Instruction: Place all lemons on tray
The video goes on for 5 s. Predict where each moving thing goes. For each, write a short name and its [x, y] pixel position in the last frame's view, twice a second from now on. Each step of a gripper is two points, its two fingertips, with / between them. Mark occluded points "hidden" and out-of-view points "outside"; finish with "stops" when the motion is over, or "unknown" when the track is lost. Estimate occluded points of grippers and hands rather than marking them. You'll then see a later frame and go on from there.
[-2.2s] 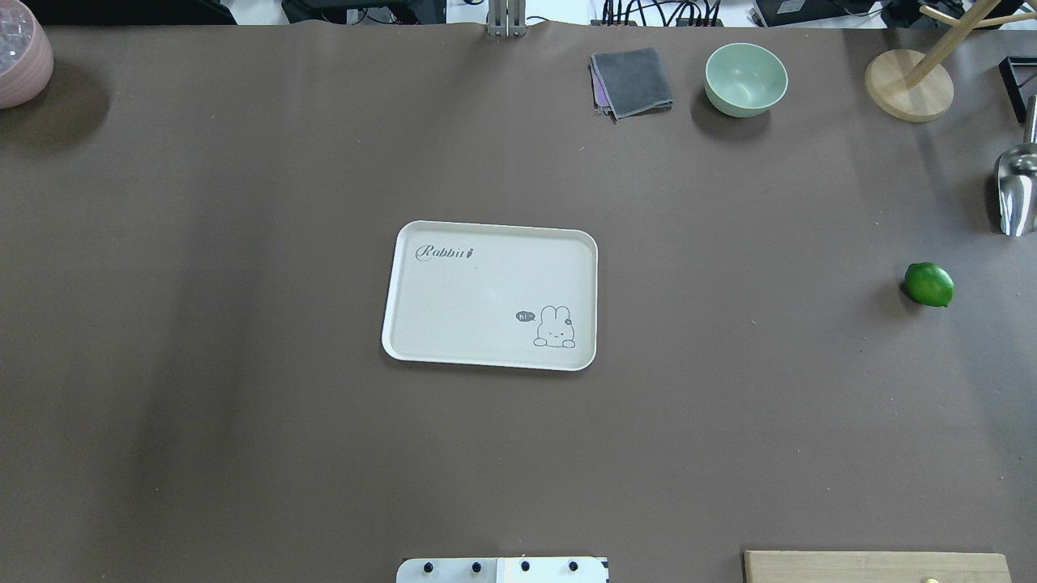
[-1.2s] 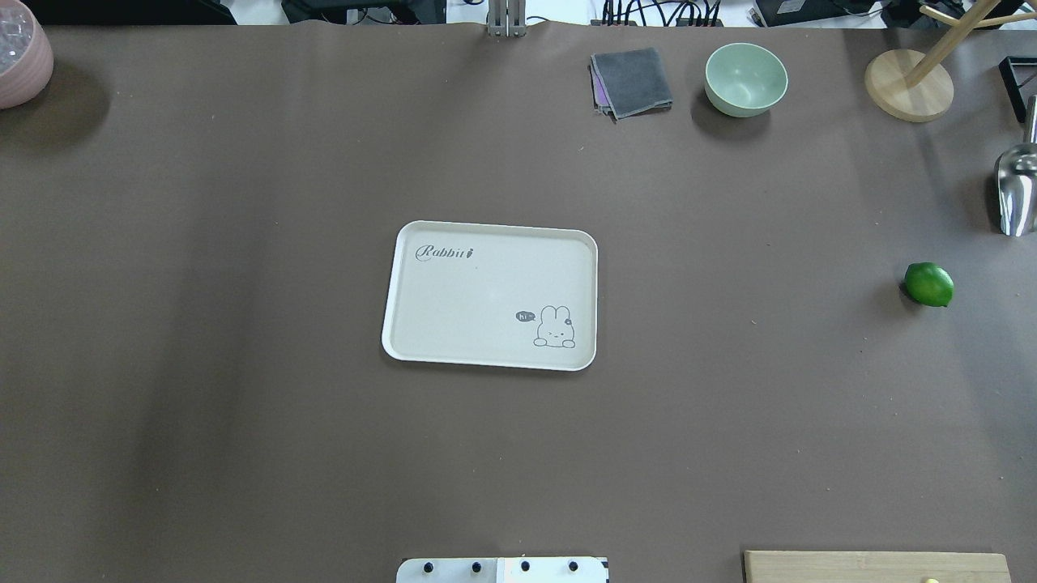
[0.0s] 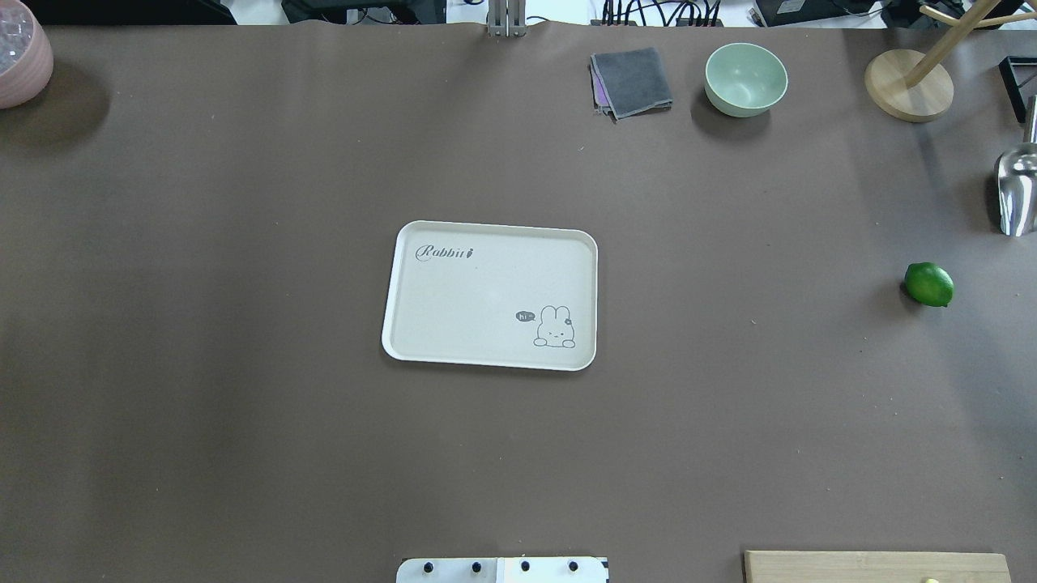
yellow lemon: hidden hidden hidden hidden hidden hidden hidden hidden [25, 130] [104, 123] [176, 135]
robot's left gripper: outside outside outside outside outside outside outside outside [21, 128]/[57, 131] [108, 128]/[143, 130] [177, 140]/[213, 140]
robot's right gripper: outside outside outside outside outside outside outside [996, 250]/outside [988, 271]/[1030, 250] [948, 266]/[988, 245] [920, 272]/[960, 252]

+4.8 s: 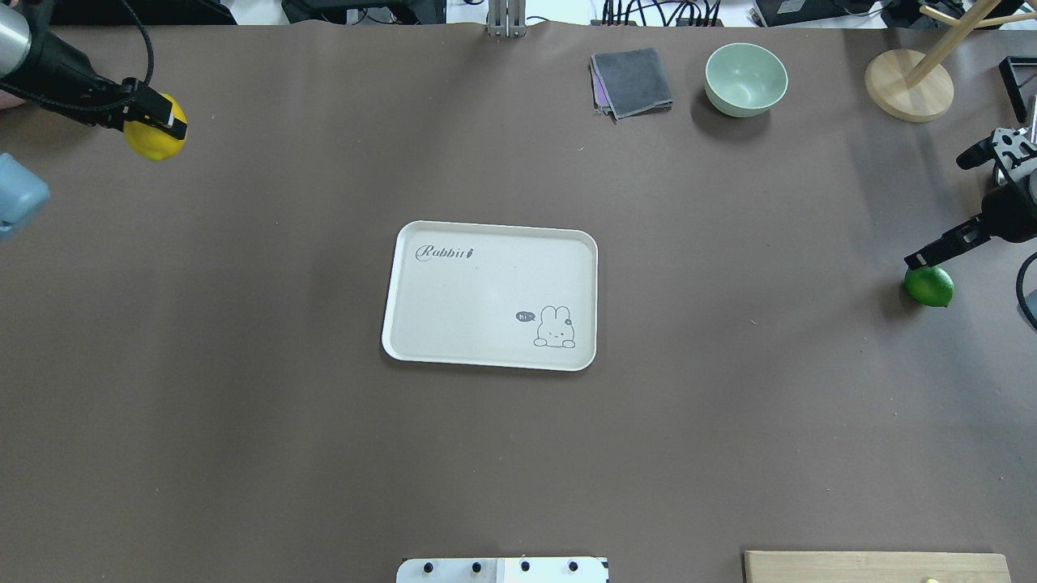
yellow lemon: [154, 126] [213, 151] [273, 176] [313, 193] [363, 215] [416, 258] [430, 272] [432, 276] stops
green lime: [928, 285] [928, 285] [928, 285] [920, 284] [855, 251] [737, 228] [661, 245] [601, 274] [541, 302] [527, 311] [531, 312]
robot's left gripper: [155, 134]/[191, 134] [201, 152]/[236, 152] [275, 183]/[312, 182] [313, 201]/[351, 200] [359, 221]/[397, 220] [406, 261]/[445, 260] [419, 285]/[459, 284] [414, 274]/[469, 273] [371, 217]/[426, 213] [340, 198]/[393, 196] [312, 187]/[365, 187]
robot's right gripper: [926, 268]/[965, 247] [918, 284]/[957, 264] [918, 293]/[957, 274] [910, 286]/[932, 274] [842, 242]/[864, 234] [722, 212]/[748, 209] [619, 210]/[649, 210] [546, 244]/[578, 244] [510, 288]/[541, 287] [509, 298]/[549, 296] [504, 264]/[565, 267]

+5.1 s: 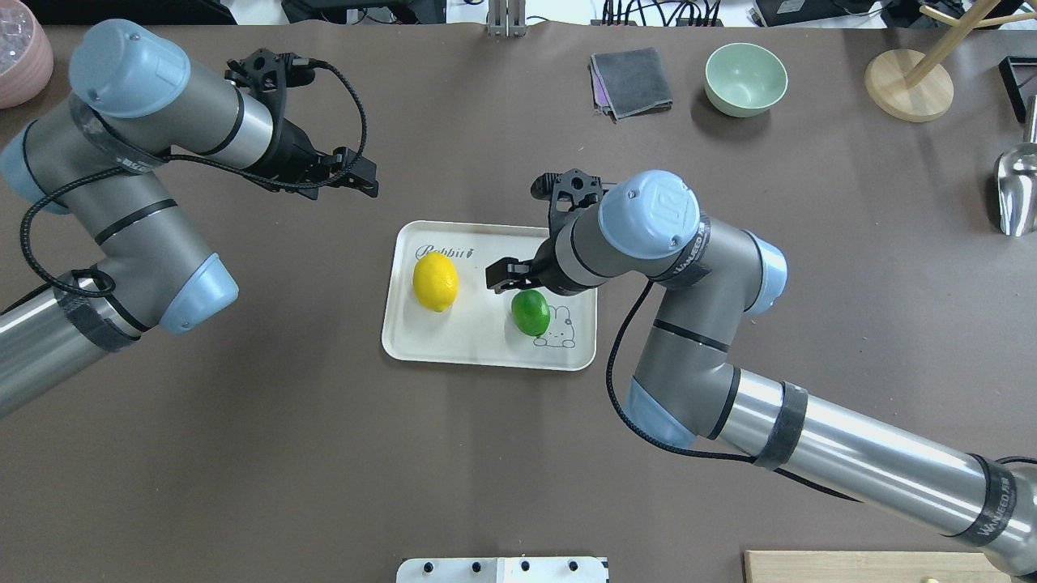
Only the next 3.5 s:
robot's left gripper: [302, 181]/[356, 183] [206, 153]/[258, 164] [87, 164]/[143, 175] outside outside outside outside outside
robot's right gripper: [510, 255]/[572, 258] [625, 227]/[685, 219] [758, 194]/[819, 186] [972, 196]/[1034, 172] outside outside outside outside

